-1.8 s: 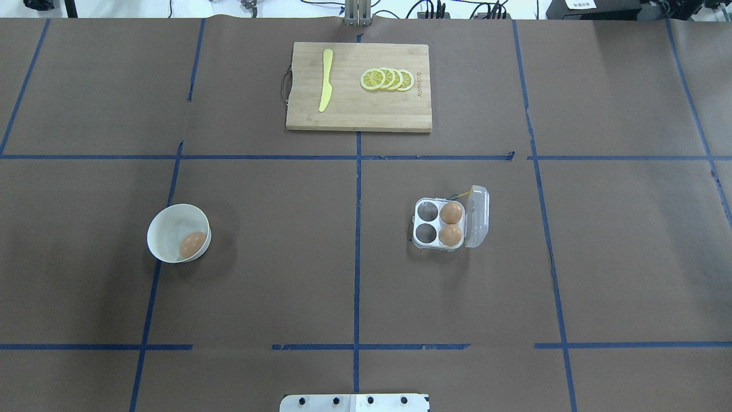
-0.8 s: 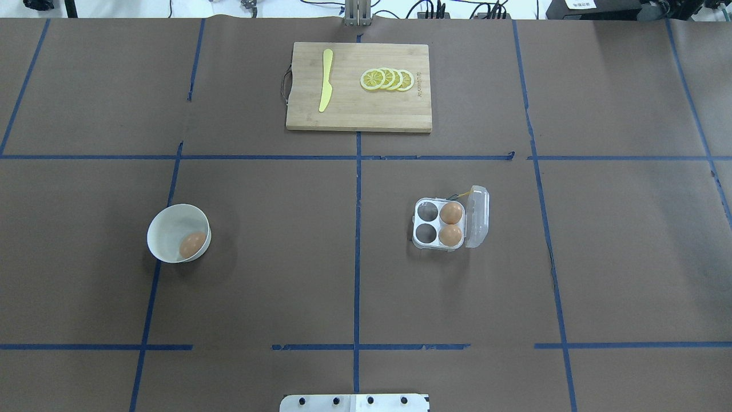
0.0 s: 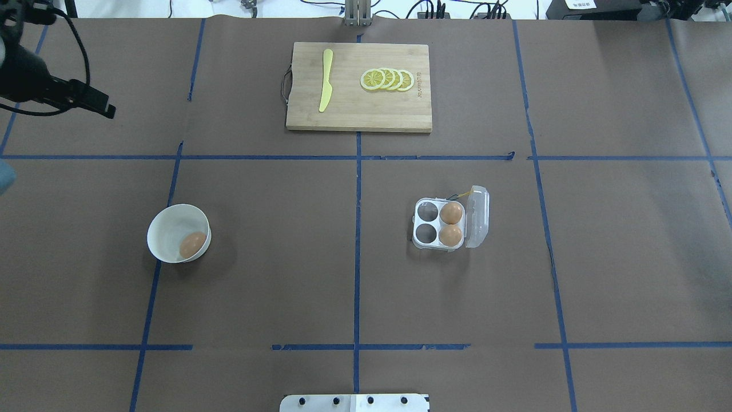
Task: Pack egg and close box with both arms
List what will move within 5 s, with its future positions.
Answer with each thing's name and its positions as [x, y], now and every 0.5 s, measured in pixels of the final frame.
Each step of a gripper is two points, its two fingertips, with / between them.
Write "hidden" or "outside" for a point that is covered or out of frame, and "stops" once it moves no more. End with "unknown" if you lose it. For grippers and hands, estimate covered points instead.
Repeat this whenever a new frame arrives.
robot's left gripper: [69, 106]/[112, 114] [130, 168]/[175, 167] [157, 220]/[199, 217] [161, 226]/[197, 223] [164, 228]/[196, 225] [166, 230]/[199, 227] [172, 240]/[204, 239] [172, 244]/[204, 242] [175, 244]/[202, 243] [175, 243]/[203, 242] [165, 215]/[194, 212]

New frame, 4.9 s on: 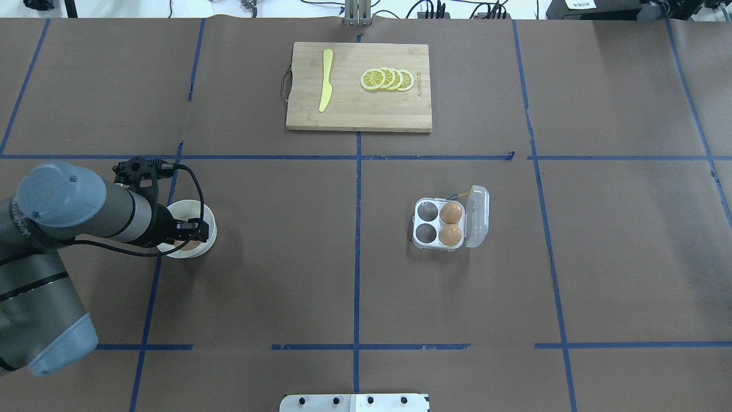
brown egg: [191, 241] [271, 229] [353, 219] [412, 228] [430, 231] stops
robot's left gripper: [168, 221]/[197, 219] [207, 191]/[236, 184] [346, 220]/[372, 209] [414, 229]/[439, 219] [422, 229]/[447, 219] [413, 224]/[451, 212] [377, 199]/[418, 186] [294, 160]/[340, 152] [201, 106]/[248, 102] [140, 93]/[187, 98] [87, 95]/[132, 106]
robot's right gripper: outside outside outside outside outside outside outside [619, 163]/[657, 174] [530, 212]/[539, 214] [453, 220]/[453, 220] [409, 201]/[409, 201]

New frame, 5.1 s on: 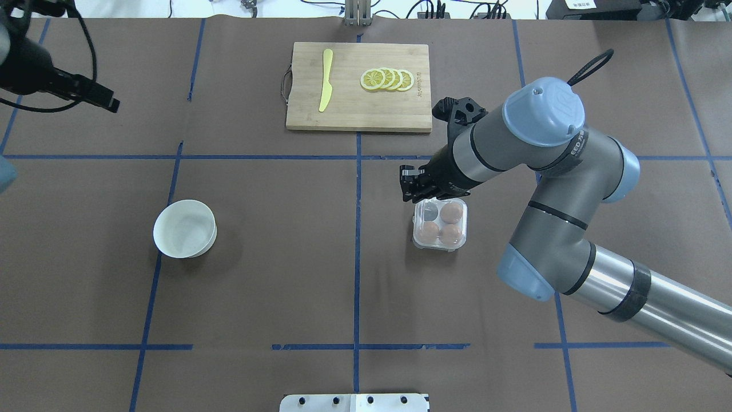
robot's left gripper: [72, 95]/[116, 107] outside outside outside outside outside outside outside outside stops
robot's right gripper: [408, 196]/[413, 197] [462, 144]/[503, 151] [623, 136]/[669, 131] outside outside outside outside outside outside stops

